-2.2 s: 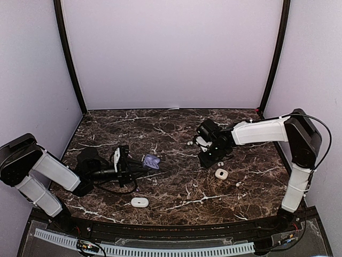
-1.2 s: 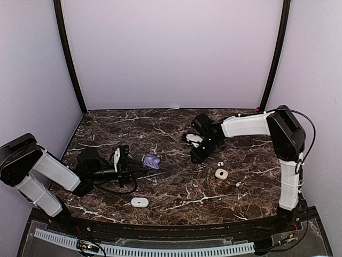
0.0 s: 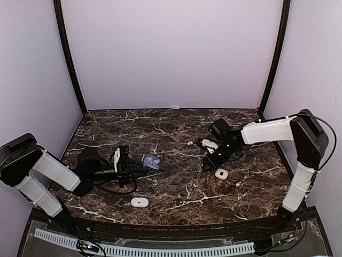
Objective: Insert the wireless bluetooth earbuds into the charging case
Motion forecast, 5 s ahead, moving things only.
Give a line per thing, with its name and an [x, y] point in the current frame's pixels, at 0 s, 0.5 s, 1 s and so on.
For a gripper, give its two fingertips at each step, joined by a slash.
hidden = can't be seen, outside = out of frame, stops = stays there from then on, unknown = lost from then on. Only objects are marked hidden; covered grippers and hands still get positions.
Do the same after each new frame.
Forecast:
purple charging case: [151, 162] [152, 162] [152, 162] [152, 162] [152, 162] [152, 162] [151, 166] [154, 174] [155, 173] [157, 168] [161, 156]
purple earbud: [203, 167] hidden hidden hidden hidden hidden [188, 148] [184, 150] [181, 151] [179, 151] [176, 152]
robot's left gripper: [146, 165]/[147, 171] [146, 166]/[147, 171] [146, 166]/[147, 172] [146, 166]/[147, 172] [146, 166]/[147, 172] [146, 166]/[147, 172] [145, 166]/[146, 172] [149, 179]/[149, 187] [148, 175]/[149, 182] [151, 170]/[153, 177] [154, 161]/[157, 168]
robot's right gripper: [204, 170]/[210, 166] [192, 162]/[196, 157] [200, 170]/[199, 164] [206, 169]/[204, 163] [203, 166]/[202, 162] [204, 166]/[203, 164] [193, 151]/[193, 148] [181, 153]/[181, 151] [180, 150]/[181, 148] [177, 150]/[178, 149] [178, 152]/[179, 150]

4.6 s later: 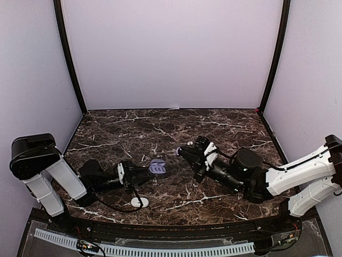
purple charging case: [157, 167] [162, 153] [165, 151] [166, 146] [166, 146] [165, 148] [164, 149] [164, 150] [164, 150] [164, 151] [165, 153]
purple earbud: [178, 152] [175, 153] [175, 144] [173, 148] [171, 149] hidden hidden hidden [170, 152] [170, 153] [169, 155]
robot's left gripper: [151, 168]/[153, 175] [156, 157]/[158, 164] [158, 154]/[160, 161] [160, 149]/[163, 156] [160, 150]/[164, 157] [159, 152]/[163, 159] [158, 153]/[162, 160] [158, 153]/[161, 160] [158, 153]/[161, 160] [158, 154]/[161, 161] [159, 156]/[162, 163]
robot's right gripper: [179, 151]/[180, 149] [177, 153]/[178, 151] [176, 144]/[178, 143] [173, 148]/[174, 147] [173, 147]/[175, 146] [170, 149]/[171, 148] [170, 149]/[171, 148] [167, 151]/[174, 146] [169, 153]/[176, 147] [176, 154]/[182, 147] [172, 153]/[178, 147]

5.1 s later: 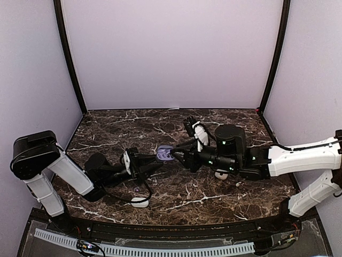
purple charging case: [165, 153] [166, 154] [166, 155] [167, 156] [168, 157] [168, 159] stops
purple earbud: [169, 155] [170, 156] [170, 157] [171, 158] [172, 159] [172, 161] stops
robot's left gripper: [159, 156]/[162, 163] [159, 157]/[162, 164] [160, 158]/[162, 165] [160, 158]/[162, 165] [160, 159]/[163, 166] [162, 163]/[164, 170] stops
robot's right gripper: [171, 151]/[177, 147] [173, 155]/[179, 151] [173, 153]/[178, 151] [177, 154]/[180, 153] [181, 157]/[185, 155] [176, 160]/[180, 156] [177, 164]/[178, 163] [177, 166]/[178, 165] [181, 165]/[183, 163] [178, 163]/[180, 161] [175, 162]/[177, 160]

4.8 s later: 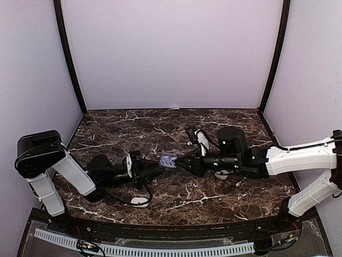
purple charging case: [168, 160] [169, 161] [169, 161] [170, 162] [171, 162] [171, 167] stops
purple earbud: [173, 162] [173, 164] [173, 163] [174, 164] [175, 165] [175, 170] stops
robot's right gripper: [176, 162]/[178, 160] [175, 164]/[176, 162] [177, 172]/[179, 170] [180, 168]/[182, 163] [184, 175]/[184, 164] [181, 177]/[180, 166] [178, 178]/[178, 166] [177, 177]/[178, 165] [176, 178]/[177, 166] [177, 175]/[177, 167] [178, 176]/[179, 168]

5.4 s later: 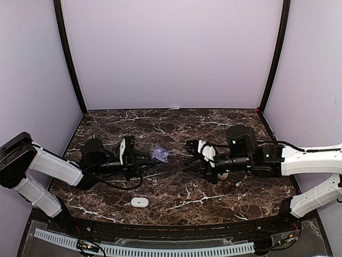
purple charging case: [160, 154] [138, 146] [121, 140] [113, 138] [112, 139] [114, 140] [122, 144] [127, 148] stops
purple earbud: [164, 157] [141, 148] [124, 142] [116, 140] [115, 141] [117, 142] [125, 146] [130, 150] stops
purple earbud: [137, 190] [137, 190] [137, 190] hidden hidden hidden hidden hidden hidden [194, 183] [194, 183]
robot's left gripper: [154, 158]/[155, 164] [130, 148]/[132, 152] [112, 144]/[116, 146] [108, 143]/[112, 145] [108, 144]/[112, 146] [109, 145]/[113, 147] [118, 149]/[121, 152] [123, 153]/[126, 157] stops
robot's right gripper: [183, 171]/[184, 165] [165, 186]/[166, 182] [137, 184]/[138, 181] [134, 190]/[134, 187] [135, 192]/[136, 190] [144, 194]/[144, 192] [177, 186]/[177, 184] [190, 179]/[192, 178] [189, 182]/[194, 180] [198, 178]/[200, 177] [198, 177]/[198, 177]

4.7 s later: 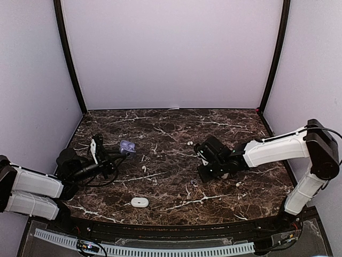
purple charging case: [127, 147] [127, 147] [128, 148] [128, 149] [129, 150] [130, 152] [130, 153] stops
purple earbud: [130, 149] [130, 149] [131, 150] [131, 150] [132, 152] [133, 154] [134, 155] stops
purple earbud: [194, 183] [193, 184] [186, 189] [185, 189] [184, 188] [181, 187] [179, 186] [176, 185] stops
robot's left gripper: [122, 152]/[125, 156] [122, 152]/[125, 156] [123, 153]/[125, 157] [123, 153]/[126, 157] [124, 155]/[127, 159] [125, 156]/[127, 160] [125, 156]/[127, 160] [125, 157]/[128, 161] [126, 158]/[128, 163] stops
robot's right gripper: [201, 173]/[202, 173] [194, 180]/[194, 180] [189, 195]/[189, 195] [187, 191]/[189, 189] [185, 190]/[187, 188] [182, 188]/[184, 186] [177, 185]/[180, 184] [175, 182]/[178, 181] [176, 180]/[179, 178] stops

